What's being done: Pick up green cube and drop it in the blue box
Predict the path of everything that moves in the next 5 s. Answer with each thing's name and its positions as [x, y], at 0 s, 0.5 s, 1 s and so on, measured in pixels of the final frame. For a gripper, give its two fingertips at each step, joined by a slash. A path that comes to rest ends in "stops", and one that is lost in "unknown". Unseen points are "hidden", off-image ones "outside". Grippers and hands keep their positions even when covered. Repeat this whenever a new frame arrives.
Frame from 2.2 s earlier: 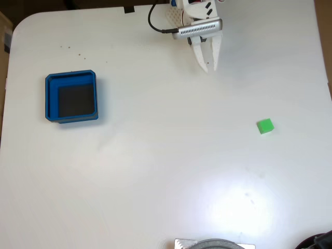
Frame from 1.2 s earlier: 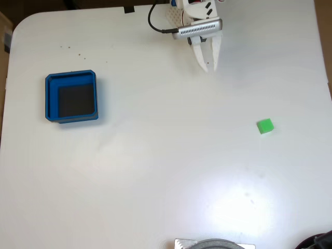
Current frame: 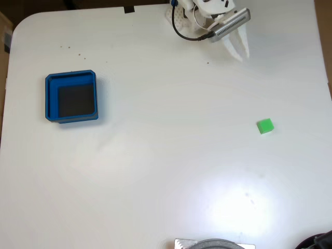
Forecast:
gripper: [249, 57]/[247, 58] [261, 56]/[259, 57] [276, 68]/[275, 69] [285, 83]/[283, 84] [284, 95]/[282, 96] [286, 107]/[285, 108] [285, 113]/[284, 114] [282, 115]/[280, 116] [282, 116]/[270, 123] [282, 116]/[270, 123] [280, 124]/[268, 131]

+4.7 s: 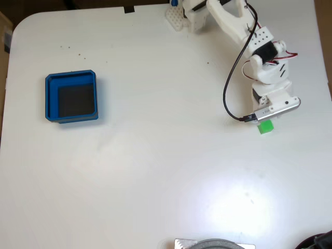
green cube: [265, 126] [265, 126] hidden hidden hidden hidden hidden hidden [263, 93] [245, 95] [194, 98]
gripper: [280, 118]/[269, 126] [279, 126]/[268, 133] [276, 127]/[265, 134] [276, 127]/[265, 134] [276, 127]/[265, 134] [276, 127]/[271, 130] [276, 127]/[271, 130] [274, 118]/[269, 121] [276, 100]/[271, 103] [264, 96]/[259, 99] [202, 105]/[195, 106]

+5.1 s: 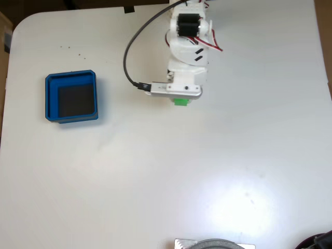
green cube: [181, 99] [131, 87] [104, 78] [73, 84] [66, 87] [65, 90] [65, 91] [69, 97] [75, 107] stops
gripper: [188, 105]/[181, 106] [135, 95]/[128, 93] [105, 87]/[100, 83] [72, 94]/[67, 90] [68, 95]/[64, 91] [67, 100]/[62, 96] [67, 100]/[62, 96] [67, 100]/[60, 94] [67, 100]/[60, 94] [60, 95]/[52, 88] [61, 76]/[53, 69]

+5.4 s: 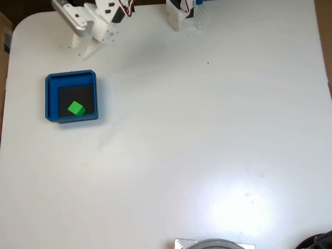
gripper: [82, 59]/[74, 51] [104, 47]/[97, 40] [121, 45]/[114, 38] [127, 45]/[120, 38] [132, 50]/[125, 44] [143, 61]/[135, 56] [152, 68]/[143, 64] [175, 74]/[169, 73] [193, 75]/[192, 75] [204, 74]/[203, 74] [204, 74]/[203, 74]

